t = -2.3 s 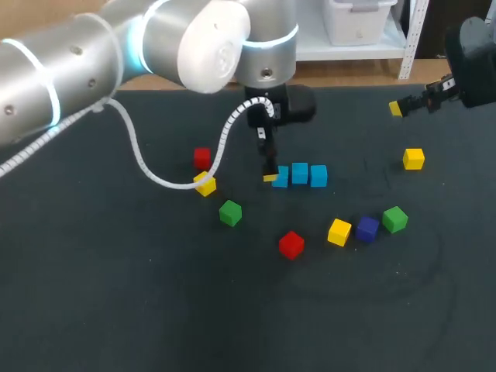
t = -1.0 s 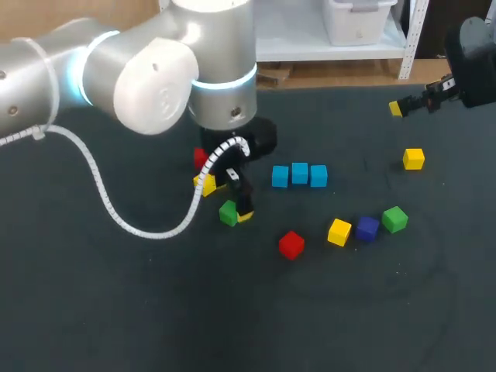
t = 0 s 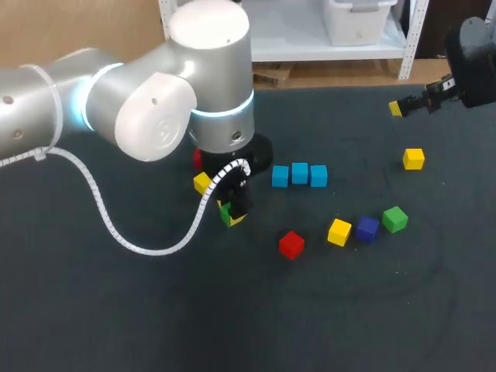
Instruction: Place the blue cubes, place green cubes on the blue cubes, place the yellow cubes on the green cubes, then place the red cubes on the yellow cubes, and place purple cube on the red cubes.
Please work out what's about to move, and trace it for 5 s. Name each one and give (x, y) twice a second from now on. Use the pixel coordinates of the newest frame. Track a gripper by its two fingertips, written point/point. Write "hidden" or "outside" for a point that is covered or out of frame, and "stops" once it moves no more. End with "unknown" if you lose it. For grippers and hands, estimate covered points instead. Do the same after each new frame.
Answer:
green cube: (231, 213) (251, 179) (280, 158) (286, 156) (287, 157) stops
robot's left gripper: (226, 209)/(234, 219) (249, 173)/(252, 185) (286, 153)/(284, 165) (288, 150)/(288, 161) (289, 157)/(290, 168) (287, 156)/(288, 166) (287, 155)/(288, 172) (279, 136)/(283, 166) (256, 126)/(260, 159) (261, 137)/(261, 174) (272, 129)/(272, 164)

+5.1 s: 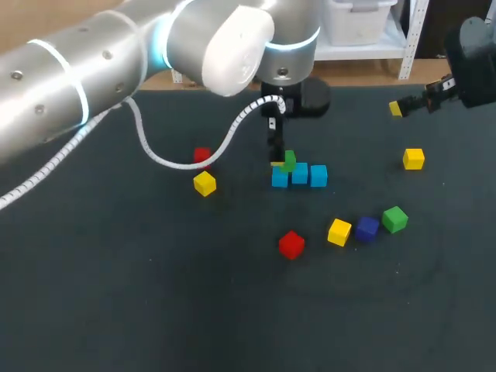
robot's left gripper: (276, 128)/(276, 162) (283, 138)/(282, 169) (283, 154)/(285, 186) (284, 151)/(285, 183) (287, 152)/(287, 183) (287, 162)/(287, 173) (288, 162)/(288, 179) (287, 134)/(287, 167) (265, 131)/(266, 167) (234, 134)/(238, 173) (215, 139)/(223, 182)

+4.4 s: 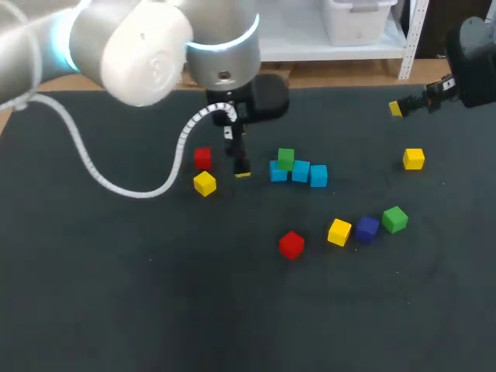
robot's left gripper: (240, 133)/(244, 172) (217, 137)/(223, 180) (219, 146)/(226, 190) (220, 145)/(226, 189) (235, 140)/(236, 182) (270, 137)/(271, 174) (279, 136)/(279, 167) (287, 151)/(286, 167) (288, 152)/(287, 162) (289, 151)/(289, 161) (275, 149)/(276, 159)

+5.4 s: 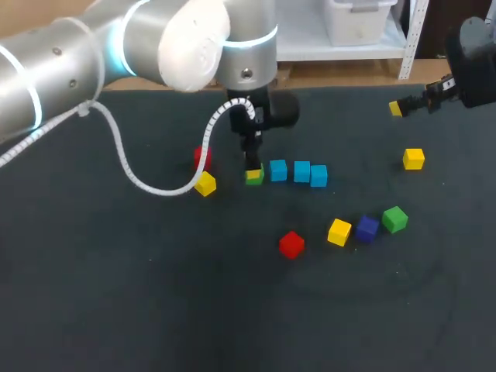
green cube: (255, 174) (238, 186) stops
robot's left gripper: (252, 165)/(253, 175) (243, 172)/(245, 188) (270, 146)/(267, 179) (294, 141)/(294, 172) (301, 155)/(301, 176) (298, 163)/(299, 173) (297, 171)/(298, 181) (296, 173)/(296, 183) (297, 175)/(297, 185) stops

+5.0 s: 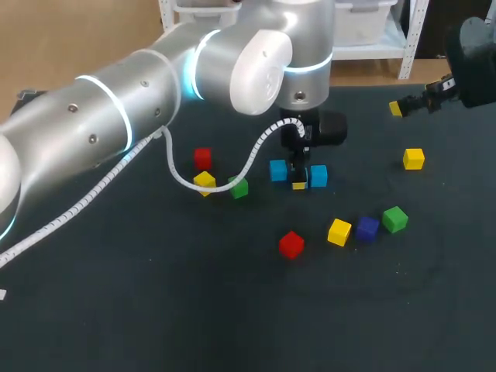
robot's left gripper: (298, 176)/(299, 186) (298, 165)/(300, 188) (271, 150)/(276, 179) (271, 159)/(274, 178) (271, 166)/(273, 176) (271, 169)/(271, 179) stops

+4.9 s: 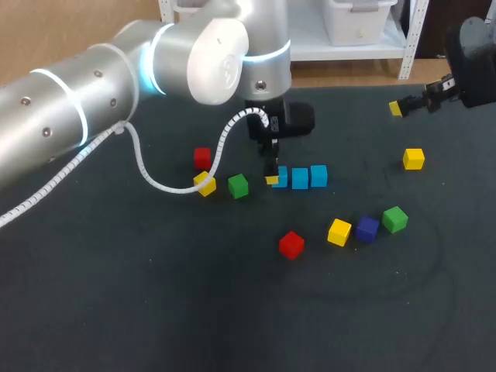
green cube: (238, 186) (238, 186) (238, 186) (238, 186) (238, 186) (241, 185) (258, 158) (280, 158) (287, 160) (288, 163) (288, 168)
robot's left gripper: (273, 172)/(273, 181) (273, 172)/(273, 182) (271, 160)/(273, 188) (252, 156)/(257, 185) (234, 164)/(246, 194) (236, 178)/(241, 190) (256, 149)/(257, 160) (280, 151)/(278, 162) (287, 151)/(286, 162) (287, 154)/(286, 165) (288, 160)/(287, 170)

